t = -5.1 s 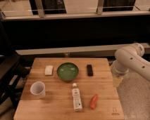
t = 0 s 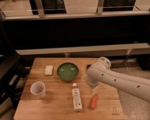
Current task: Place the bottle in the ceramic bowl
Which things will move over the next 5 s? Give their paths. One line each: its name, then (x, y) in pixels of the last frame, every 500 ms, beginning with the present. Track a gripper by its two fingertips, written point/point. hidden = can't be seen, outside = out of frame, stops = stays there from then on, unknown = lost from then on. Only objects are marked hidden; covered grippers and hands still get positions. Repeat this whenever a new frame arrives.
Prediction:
white-labeled plastic bottle: (77, 98) (77, 98) (77, 98) (77, 98) (77, 98) (77, 98) (77, 98) (77, 98) (77, 98) (78, 99) (79, 100)
robot's right gripper: (93, 94)/(83, 79) (93, 94)/(82, 81) (93, 94)/(80, 82) (92, 94)/(79, 83) (87, 95)/(71, 91) (88, 95)/(72, 91) (87, 94)/(71, 91) (87, 95)/(72, 92) (87, 95)/(72, 92) (87, 95)/(73, 93) (86, 95)/(74, 93)

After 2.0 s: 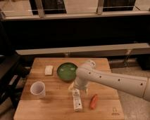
white-labeled plastic bottle: (77, 98) (77, 98) (77, 98) (77, 98) (77, 98) (78, 99) (79, 100) (79, 96) (79, 92) (80, 88) (79, 85)
robot's right gripper: (87, 95)/(71, 91) (88, 95)/(72, 91) (87, 94)/(71, 91) (87, 95)/(72, 92) (87, 95)/(72, 92) (87, 95)/(73, 93) (86, 95)/(74, 93) (84, 93)/(77, 91) (82, 88)/(81, 87) (83, 84)/(81, 84) (82, 81)/(81, 81)

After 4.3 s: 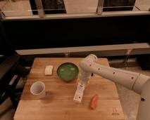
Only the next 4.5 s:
white-labeled plastic bottle: (80, 90) (79, 86) (78, 82) (78, 78) (76, 76) (73, 73) (72, 72) (72, 72) stops
robot's right gripper: (83, 86)/(82, 85) (82, 82)/(81, 82) (82, 80)/(81, 79) (81, 75)/(80, 75) (78, 71)/(77, 71) (77, 69)/(76, 68) (76, 68)/(75, 68) (77, 69)/(74, 67) (80, 70)/(71, 66) (80, 70)/(71, 66)

